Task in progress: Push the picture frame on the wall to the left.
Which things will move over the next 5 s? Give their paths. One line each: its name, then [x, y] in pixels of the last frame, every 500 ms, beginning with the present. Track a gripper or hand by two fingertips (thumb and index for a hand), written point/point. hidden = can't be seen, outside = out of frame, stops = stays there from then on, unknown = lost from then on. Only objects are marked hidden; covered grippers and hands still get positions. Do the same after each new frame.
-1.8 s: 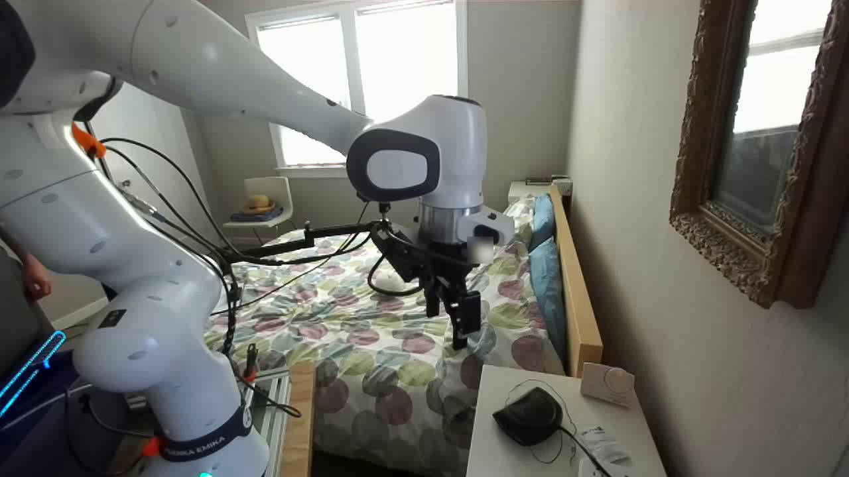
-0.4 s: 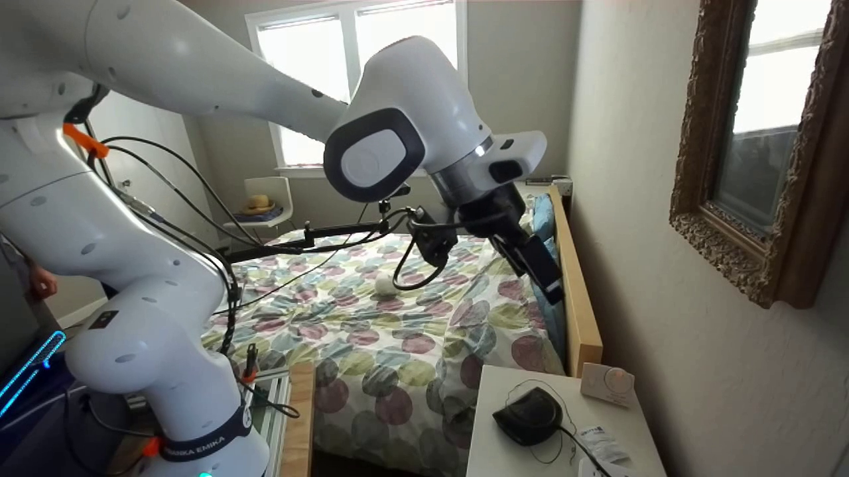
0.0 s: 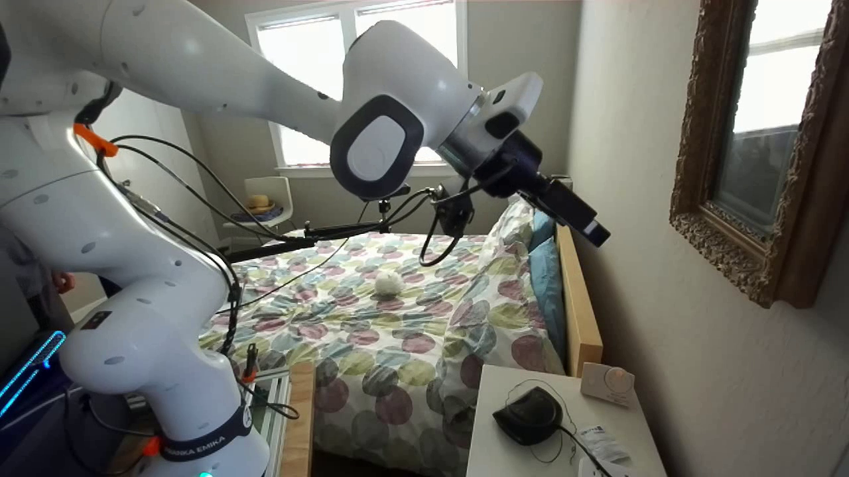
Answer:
gripper: [602, 241]/[569, 223] [631, 212]/[604, 199] [631, 229]/[610, 207] [629, 254]/[603, 230] [695, 281]/[650, 255] [802, 234]/[731, 211] [763, 214]/[702, 196] [791, 204]/[724, 186] outside/[769, 193] [818, 211]/[746, 189] [810, 222]/[741, 199]

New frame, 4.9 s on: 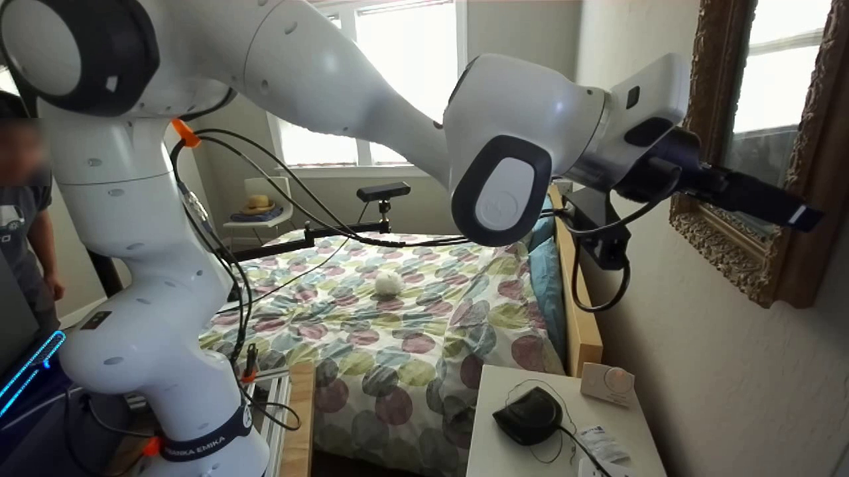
gripper: [813, 220]/[743, 197] [817, 225]/[747, 201] [840, 208]/[764, 188] outside/[785, 186] [842, 198]/[797, 188] [838, 197]/[806, 189] [836, 197]/[805, 189] [824, 199]/[795, 191] [823, 200]/[794, 191] [823, 199]/[794, 191] [791, 203]/[767, 193]

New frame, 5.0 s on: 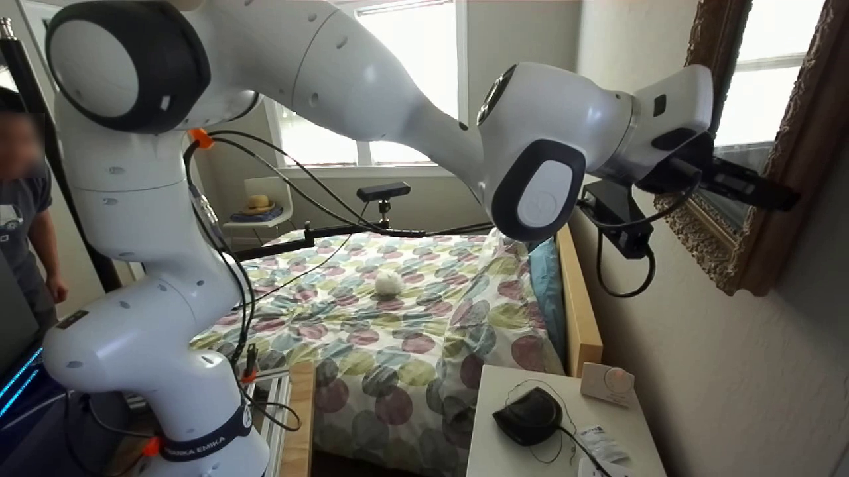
human hand: [68, 291]/[62, 302] [68, 291]/[62, 302] [68, 291]/[63, 302] [71, 291]/[66, 302] [82, 287]/[75, 299] [86, 286]/[80, 297] [90, 285]/[85, 295] [90, 282]/[85, 293] [90, 282]/[84, 293] [83, 283]/[76, 294] [74, 285]/[68, 295]
gripper: [791, 203]/[767, 193] [769, 203]/[747, 192] [766, 207]/[733, 192] [769, 211]/[711, 185] [818, 215]/[746, 188] [794, 238]/[726, 218] [717, 289]/[668, 259] [642, 342]/[609, 302] [603, 340]/[572, 306] [605, 347]/[573, 313] [619, 413]/[579, 368]

